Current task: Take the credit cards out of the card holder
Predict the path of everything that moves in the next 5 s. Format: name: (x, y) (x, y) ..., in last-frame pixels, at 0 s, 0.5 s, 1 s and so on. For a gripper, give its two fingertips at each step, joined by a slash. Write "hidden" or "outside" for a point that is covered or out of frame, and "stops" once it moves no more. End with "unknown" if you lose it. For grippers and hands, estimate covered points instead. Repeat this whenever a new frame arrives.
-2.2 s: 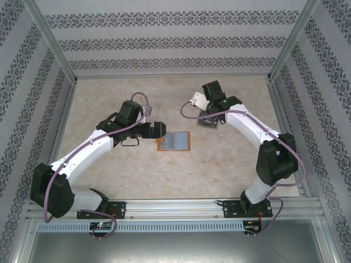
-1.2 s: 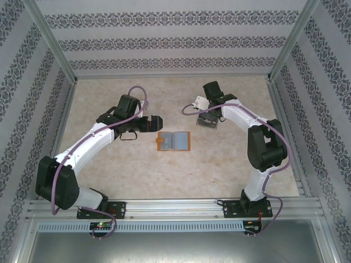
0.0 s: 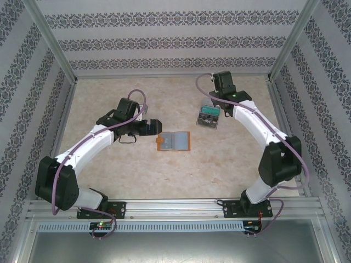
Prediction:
robot's left gripper: (135, 127)/(154, 125) (140, 133)/(155, 129) (147, 139)/(159, 136) (151, 141)/(162, 138) (153, 141)/(164, 139) (158, 141)/(169, 138) (157, 140)/(173, 136) (156, 137)/(167, 135) (153, 138)/(155, 138) (155, 140)/(157, 140) (155, 140)/(157, 140)
robot's right gripper: (221, 91)/(221, 91) (198, 112)/(198, 112) (190, 136)/(191, 136) (188, 143)/(189, 143) (188, 143)/(188, 143) (186, 143)/(186, 143) (186, 143)/(187, 143) (184, 136)/(187, 136) (171, 135)/(173, 135) (169, 138)/(172, 139) (171, 139)/(171, 139)

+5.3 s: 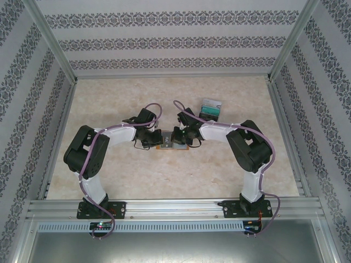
black credit card: (167, 140) (170, 140) (169, 140) (173, 138) (184, 135) hidden hidden hidden hidden hidden hidden
robot's left gripper: (155, 140)/(156, 140) (155, 140)/(155, 140) (155, 140)/(155, 140) (155, 140)/(155, 140) (155, 140)/(155, 140) (145, 128)/(162, 125) (141, 127)/(159, 125) (138, 127)/(157, 126) (137, 127)/(155, 126) (136, 127)/(155, 125) (139, 130)/(156, 127)
robot's right gripper: (171, 139)/(172, 139) (173, 139)/(175, 140) (170, 138)/(173, 139) (178, 137)/(178, 137) (187, 132)/(188, 132) (197, 118)/(197, 118) (206, 112)/(206, 112) (207, 114)/(207, 114) (208, 116)/(208, 115) (214, 106)/(214, 106) (202, 106)/(203, 106)

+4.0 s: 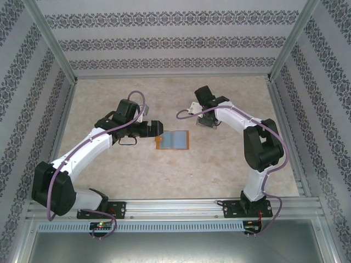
robot's left gripper: (137, 127)/(155, 126) (136, 127)/(155, 125) (139, 130)/(156, 127) (144, 135)/(157, 132) (150, 140)/(158, 137) (154, 139)/(162, 137) (159, 138)/(167, 136) (168, 137)/(176, 135) (169, 135)/(175, 134) (156, 135)/(156, 135) (155, 136)/(155, 136)
robot's right gripper: (208, 116)/(208, 115) (214, 106)/(214, 106) (202, 106)/(202, 106) (184, 130)/(185, 130) (185, 139)/(186, 139) (186, 140)/(186, 140) (185, 141)/(185, 141) (185, 140)/(186, 140) (188, 137)/(188, 137) (174, 135)/(175, 135) (170, 135)/(172, 135)

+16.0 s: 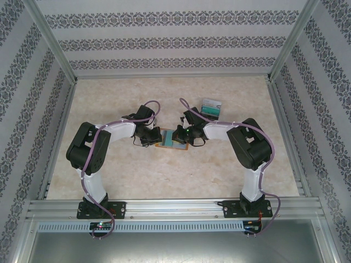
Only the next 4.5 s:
teal credit card: (168, 138) (172, 138) (169, 138) (169, 138) (175, 138) (182, 135) (192, 126) (203, 114) (207, 111) hidden
robot's left gripper: (155, 139)/(155, 139) (155, 139)/(155, 139) (155, 139)/(155, 139) (155, 139)/(155, 139) (155, 139)/(155, 139) (155, 138)/(155, 138) (153, 129)/(156, 128) (139, 119)/(157, 116) (136, 122)/(155, 119) (133, 122)/(152, 118)
robot's right gripper: (172, 138)/(172, 138) (174, 138)/(176, 139) (171, 137)/(172, 138) (171, 137)/(171, 137) (178, 137)/(178, 137) (185, 135)/(186, 135) (194, 117)/(194, 117) (209, 107)/(209, 107) (214, 105)/(214, 105) (213, 110)/(213, 110)

